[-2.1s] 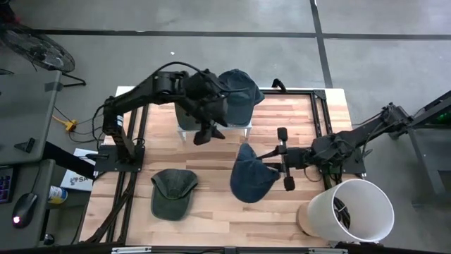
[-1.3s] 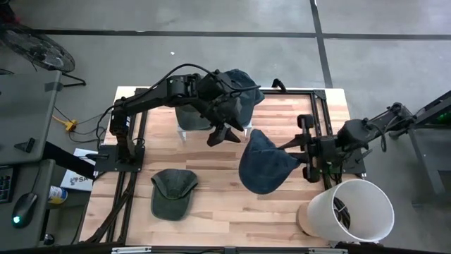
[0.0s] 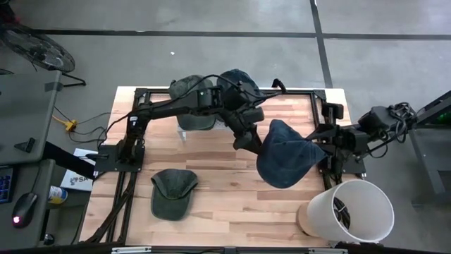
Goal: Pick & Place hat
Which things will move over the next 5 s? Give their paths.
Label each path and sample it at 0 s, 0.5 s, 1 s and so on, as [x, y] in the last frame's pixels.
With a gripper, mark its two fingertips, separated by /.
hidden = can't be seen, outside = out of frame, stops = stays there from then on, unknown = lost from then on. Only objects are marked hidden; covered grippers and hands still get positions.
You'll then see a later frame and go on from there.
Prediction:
navy blue baseball cap: [288, 155] [284, 153] [279, 146] [268, 135] [261, 129] [259, 126] [258, 126] [258, 127] [259, 127] [259, 123] [243, 110]
robot's left gripper: [262, 149]/[262, 155] [262, 156]/[262, 161] [263, 157]/[263, 157] [252, 148]/[252, 148] [242, 143]/[242, 143] [241, 140]/[241, 140] [240, 141]/[240, 142] [240, 141]/[240, 142] [240, 140]/[240, 143] [233, 129]/[233, 133] [206, 89]/[209, 94]
robot's right gripper: [308, 145]/[308, 141] [302, 134]/[302, 131] [298, 128]/[298, 123] [298, 116]/[300, 109] [291, 128]/[293, 117] [281, 129]/[285, 115] [275, 126]/[280, 113] [276, 122]/[278, 117] [276, 120]/[277, 120] [277, 112]/[278, 112] [256, 93]/[256, 92]

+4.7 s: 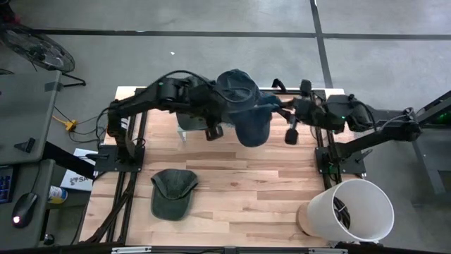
navy blue baseball cap: [254, 119] [237, 104] [231, 98] [233, 97] stops
robot's left gripper: [224, 115]/[225, 120] [195, 75]/[198, 81] [180, 65]/[184, 71] [179, 64]/[183, 70] [179, 64]/[183, 70] [179, 64]/[183, 70] [179, 64]/[183, 70] [178, 69]/[182, 74] [190, 107]/[193, 112] [179, 157]/[184, 160] [187, 183]/[192, 185]
robot's right gripper: [270, 106]/[271, 106] [246, 87]/[247, 86] [239, 81]/[239, 81] [242, 82]/[242, 82] [238, 78]/[239, 77] [236, 76]/[238, 75] [231, 78]/[239, 70] [236, 78]/[241, 67] [251, 93]/[250, 79] [251, 103]/[250, 88] [249, 116]/[248, 100]

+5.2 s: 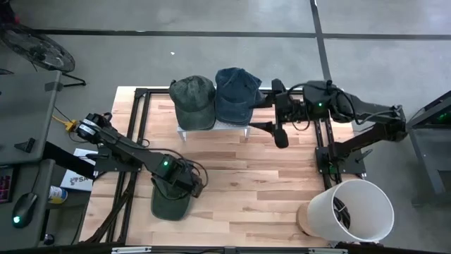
dark green baseball cap: [173, 193] [173, 193] [170, 200] [178, 190] [199, 154] [208, 120] [211, 102] [225, 106] [228, 111] [232, 113] [237, 113]
robot's left gripper: [183, 185]/[190, 188] [184, 190]/[195, 194] [184, 193]/[194, 196] [196, 204]/[196, 205] [222, 177]/[223, 178] [208, 132]/[208, 133] [210, 110]/[210, 111] [215, 112]/[215, 113] [220, 114]/[220, 116] [220, 105]/[220, 106] [226, 107]/[226, 109]
robot's right gripper: [249, 123]/[248, 107] [251, 138]/[249, 122] [253, 145]/[250, 128] [256, 147]/[252, 131] [259, 155]/[253, 139] [248, 124]/[249, 106] [247, 101]/[248, 83] [249, 108]/[247, 91] [252, 113]/[249, 97] [273, 138]/[261, 124] [270, 130]/[262, 114]

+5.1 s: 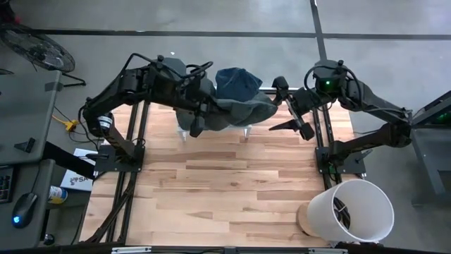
dark green baseball cap: [238, 113] [241, 113] [271, 140] [255, 145] [249, 148] [253, 152] [252, 150] [250, 148] [252, 146] [249, 141] [225, 138]
robot's left gripper: [228, 109]/[228, 110] [230, 110]/[230, 111] [229, 98]/[230, 114] [244, 112]/[245, 129] [253, 121]/[254, 137] [256, 129]/[257, 144] [256, 131]/[256, 137] [256, 134]/[256, 134] [255, 135]/[255, 135] [248, 132]/[248, 133] [224, 130]/[224, 131]
robot's right gripper: [270, 129]/[262, 114] [265, 120]/[265, 119] [266, 126]/[266, 125] [258, 138]/[258, 138] [255, 145]/[255, 145] [254, 145]/[254, 145] [254, 145]/[254, 145] [254, 144]/[254, 144] [257, 141]/[255, 137] [262, 137]/[258, 125] [262, 127]/[260, 114]

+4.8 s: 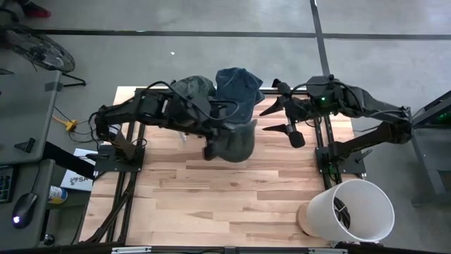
dark green baseball cap: [233, 140] [211, 134] [195, 106] [193, 104] [191, 104] [192, 103] stops
robot's left gripper: [235, 131]/[235, 132] [209, 123]/[209, 123] [191, 102]/[191, 103] [183, 93]/[183, 93] [181, 88]/[181, 88] [186, 84]/[186, 85] [188, 89]/[188, 89] [183, 80]/[183, 80] [189, 79]/[189, 79] [192, 76]/[192, 77] [191, 75]/[191, 76]
robot's right gripper: [263, 129]/[260, 117] [261, 121]/[260, 108] [260, 114]/[261, 101] [260, 107]/[263, 95] [261, 102]/[264, 90] [261, 99]/[265, 87] stops

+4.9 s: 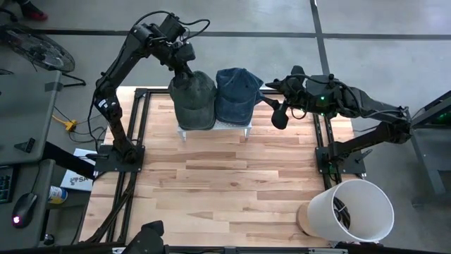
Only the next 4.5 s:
robot's left gripper: [191, 75]/[191, 76] [192, 69]/[193, 75] [186, 56]/[190, 65] [186, 76]/[188, 85] [190, 115]/[191, 123] [186, 131]/[187, 139] [185, 134]/[185, 141] [184, 133]/[184, 141] [184, 136]/[185, 143] [184, 139]/[185, 146]
robot's right gripper: [260, 97]/[265, 86] [260, 97]/[265, 86] [261, 96]/[266, 85] [263, 115]/[267, 105] [271, 130]/[272, 122] [275, 139]/[275, 132] [277, 142]/[275, 135] stops

